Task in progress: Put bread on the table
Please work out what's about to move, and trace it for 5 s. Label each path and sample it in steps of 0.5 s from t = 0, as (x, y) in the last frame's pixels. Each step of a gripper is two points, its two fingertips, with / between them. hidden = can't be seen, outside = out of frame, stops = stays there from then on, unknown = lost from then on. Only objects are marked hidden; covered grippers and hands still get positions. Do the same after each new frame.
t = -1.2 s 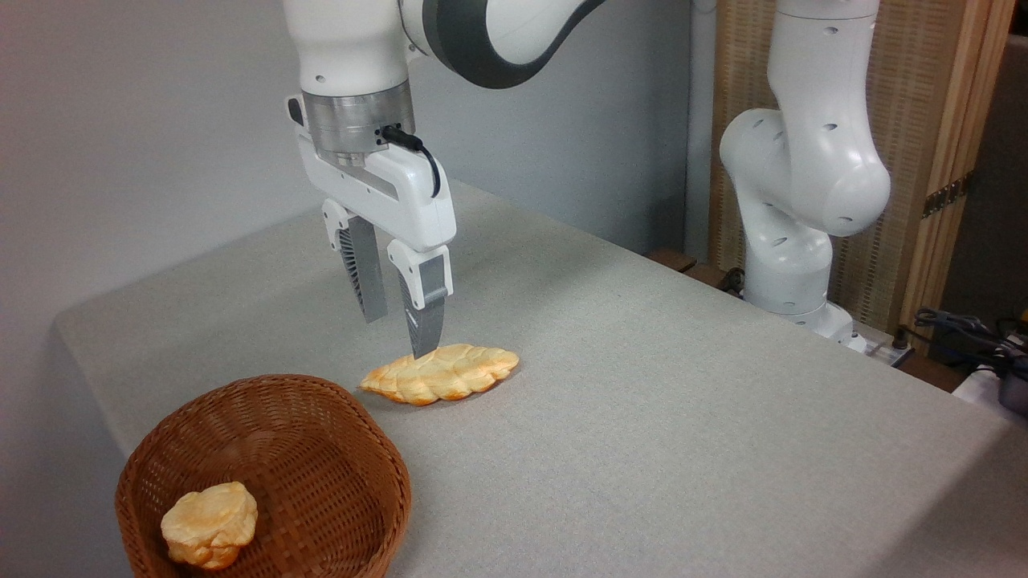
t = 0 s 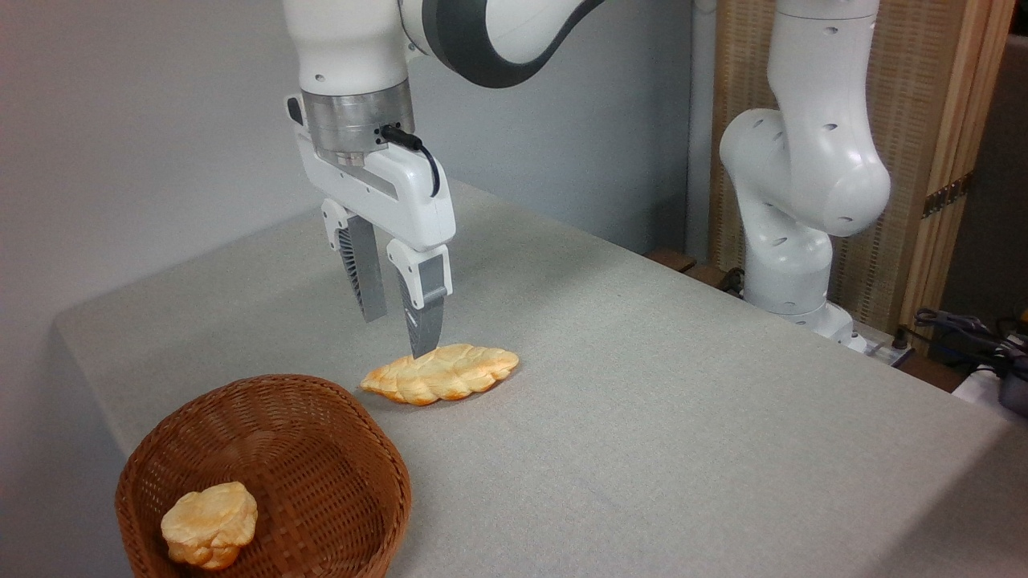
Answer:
robot gripper: (376, 318)/(424, 355) (376, 318)/(424, 355) (376, 318)/(424, 355) (375, 318)/(424, 355) (373, 318)/(421, 355) (296, 357)/(346, 400) (227, 425)/(278, 473) (208, 483)/(254, 530) (214, 499)/(254, 538) (215, 499)/(246, 532) (230, 480)/(255, 507)

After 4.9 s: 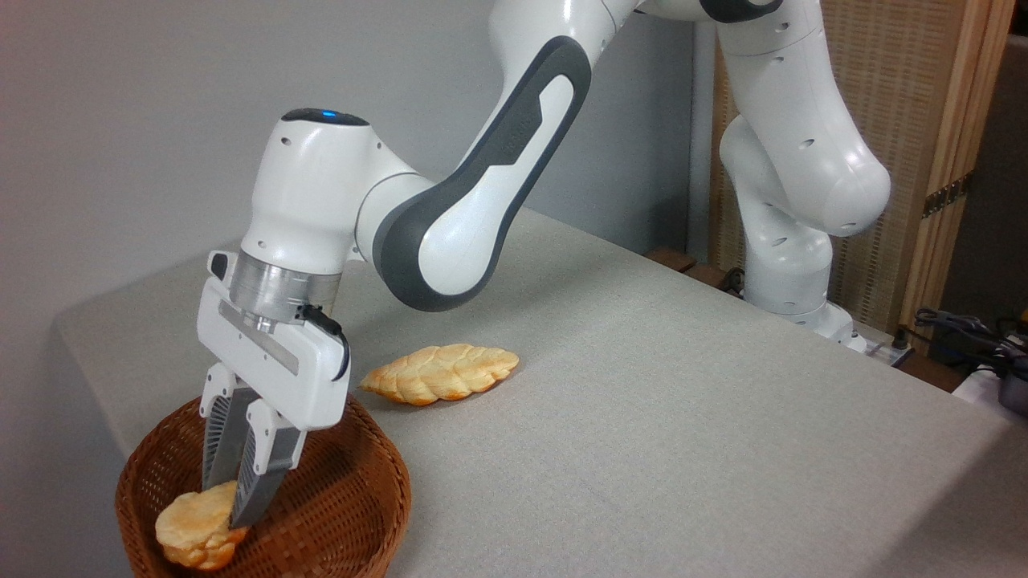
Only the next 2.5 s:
round bread roll: (204, 527) (282, 433) (410, 385) (454, 385) (463, 401) (464, 405)
robot gripper: (215, 499)/(239, 527) (289, 404)/(318, 428) (413, 357)/(443, 380) (445, 355)/(483, 383) (417, 342)/(466, 375) (385, 314)/(437, 348)

